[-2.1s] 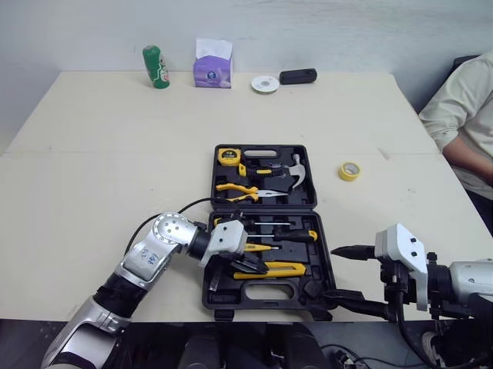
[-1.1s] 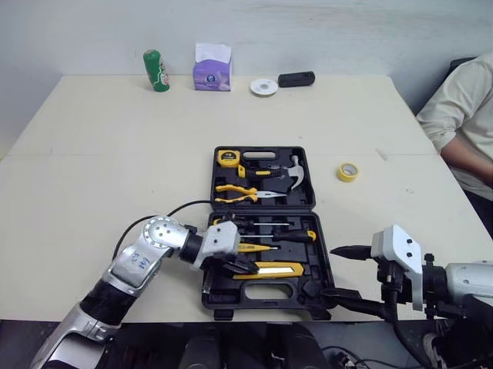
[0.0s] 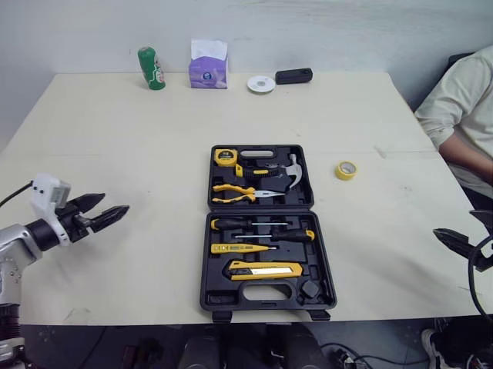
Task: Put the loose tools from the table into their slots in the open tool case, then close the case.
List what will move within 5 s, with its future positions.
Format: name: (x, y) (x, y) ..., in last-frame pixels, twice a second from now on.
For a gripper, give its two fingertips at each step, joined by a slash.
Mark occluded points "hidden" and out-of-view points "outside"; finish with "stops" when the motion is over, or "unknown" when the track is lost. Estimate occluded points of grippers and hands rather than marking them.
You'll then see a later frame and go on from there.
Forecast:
yellow tape roll: (347, 171) (341, 168) (339, 166) (337, 164) (334, 165) (350, 168) (380, 231) (380, 244) stops
left gripper: (106, 194)/(129, 207) (192, 179)/(203, 212) (214, 168)/(223, 205) (236, 157)/(243, 198) (236, 155)/(243, 198) (252, 178)/(254, 226) (265, 197)/(266, 246) (273, 199)/(271, 248) (279, 201)/(278, 250) (281, 201)/(279, 252) (283, 197)/(282, 249)
right gripper: (469, 212)/(433, 231) (394, 174)/(382, 207) (365, 166)/(359, 195) (336, 159)/(335, 184) (332, 162)/(330, 172) (351, 168)/(349, 178) (383, 230)/(383, 243) (384, 233)/(393, 261) (400, 206)/(422, 250) (391, 229)/(414, 269) (381, 242)/(401, 279)

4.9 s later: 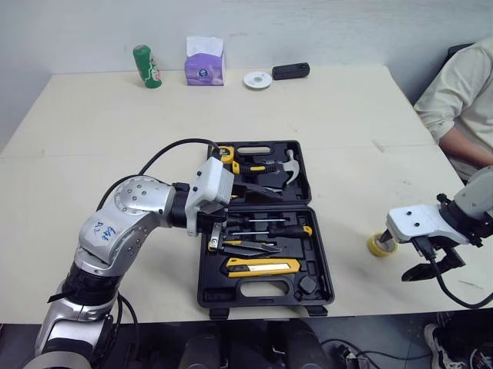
yellow tape roll: (382, 244) (383, 242) (381, 244) (381, 244) (343, 263) (321, 277) (315, 284) (312, 287) stops
left gripper: (283, 198)/(282, 250) (283, 194)/(281, 247) (281, 196)/(279, 247) (281, 198)/(278, 249) (260, 230)/(253, 280) (252, 249)/(243, 299) (257, 254)/(246, 305) (260, 257)/(248, 308) (261, 258)/(250, 309) (261, 258)/(251, 309) (224, 232)/(221, 264)
right gripper: (381, 242)/(401, 279) (382, 240)/(399, 279) (380, 243)/(385, 261) (380, 244)/(384, 256) (346, 266)/(349, 277) (323, 280)/(328, 292) (315, 285)/(322, 298) (308, 288)/(314, 300) (302, 290)/(304, 299) (297, 292)/(297, 298) (316, 248)/(316, 253)

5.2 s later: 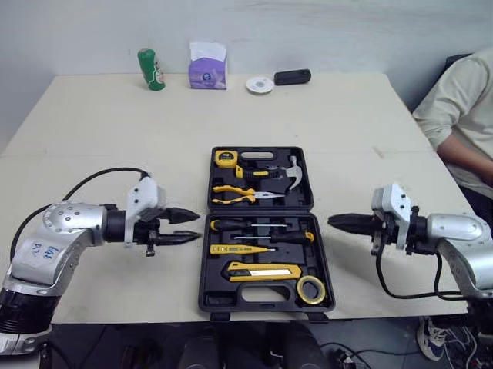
black tool case: (265, 231) (261, 232) (264, 233) (266, 234) (267, 234) (266, 234) (268, 231) (262, 230) (255, 229) (259, 231) (261, 234)
left gripper: (200, 216)/(202, 234) (200, 210)/(199, 213) (189, 202)/(196, 208) (179, 193)/(194, 203) (185, 190)/(199, 200) (215, 194)/(213, 200) (214, 193)/(212, 199) (192, 196)/(197, 207) (165, 199)/(178, 216) (115, 199)/(133, 216) (144, 189)/(151, 199)
right gripper: (328, 219)/(328, 222) (319, 208)/(318, 211) (326, 200)/(319, 211) (333, 193)/(319, 212) (326, 190)/(313, 208) (296, 191)/(296, 197) (305, 185)/(305, 191) (316, 186)/(312, 200) (327, 190)/(319, 213) (358, 229)/(352, 258) (346, 274)/(345, 288)

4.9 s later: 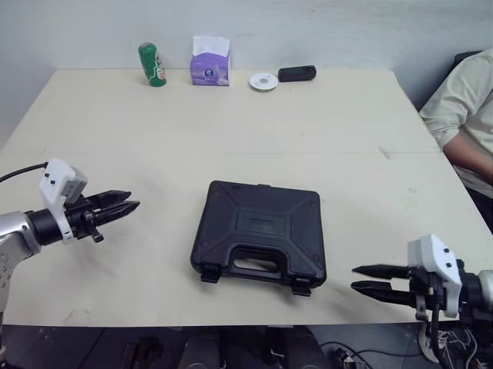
black tool case: (260, 234) (261, 232) (261, 229) (268, 231) (276, 236) (271, 236) (267, 236) stops
left gripper: (132, 192)/(140, 203) (191, 177)/(194, 182) (223, 175)/(223, 179) (232, 184)/(231, 188) (250, 173)/(250, 177) (323, 202)/(320, 205) (316, 204)/(313, 207) (317, 207)/(315, 210) (314, 208)/(312, 211) (306, 204)/(303, 208) (313, 204)/(310, 208)
right gripper: (352, 270)/(350, 285) (322, 291)/(322, 299) (302, 285)/(303, 290) (317, 249)/(317, 253) (344, 227)/(344, 230) (334, 222)/(333, 225) (328, 221)/(327, 224) (320, 212)/(320, 216) (323, 212)/(323, 216) (337, 218)/(337, 221) (328, 218)/(327, 221)

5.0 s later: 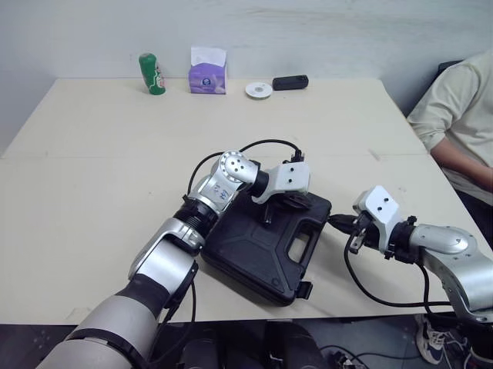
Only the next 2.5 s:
left gripper: (313, 204)/(310, 208) (287, 224)/(283, 228) (287, 242)/(284, 246) (288, 260)/(285, 263) (281, 262)/(278, 270) (241, 203)/(241, 235)
right gripper: (328, 218)/(327, 221) (345, 231)/(344, 235) (330, 251)/(330, 255) (315, 270)/(315, 274) (314, 276)/(312, 286) (364, 229)/(354, 266)

